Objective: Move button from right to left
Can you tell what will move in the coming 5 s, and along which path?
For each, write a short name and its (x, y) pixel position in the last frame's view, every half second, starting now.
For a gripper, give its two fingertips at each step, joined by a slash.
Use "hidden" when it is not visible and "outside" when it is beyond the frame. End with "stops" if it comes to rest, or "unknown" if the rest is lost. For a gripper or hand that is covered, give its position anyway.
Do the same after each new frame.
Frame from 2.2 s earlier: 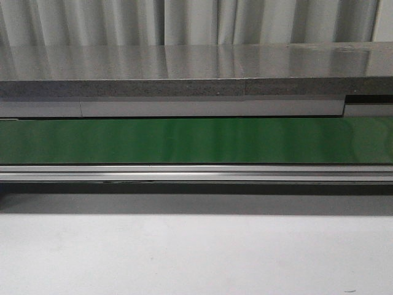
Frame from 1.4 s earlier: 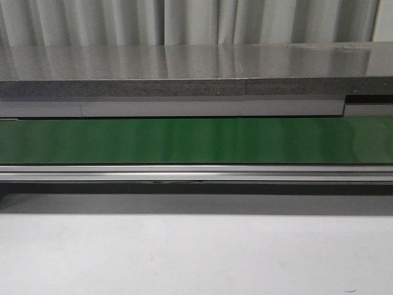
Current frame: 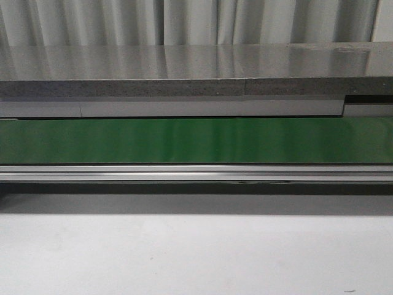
black push button with orange cap: hidden hidden hidden (392, 127) (378, 128) (352, 129) (323, 129) (294, 129) (265, 130) (238, 130) (211, 130)

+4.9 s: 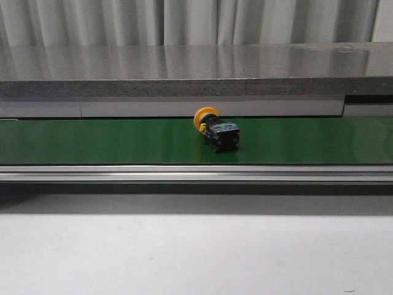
black push button with orange cap: (217, 130) (188, 130) (162, 130) (135, 130) (107, 130) (80, 130) (53, 130) (31, 130) (20, 125) hidden hidden
black gripper: outside outside outside outside outside (0, 93)/(68, 87) (7, 117)/(68, 112) (12, 137)/(64, 133) (3, 134)/(44, 132) outside outside

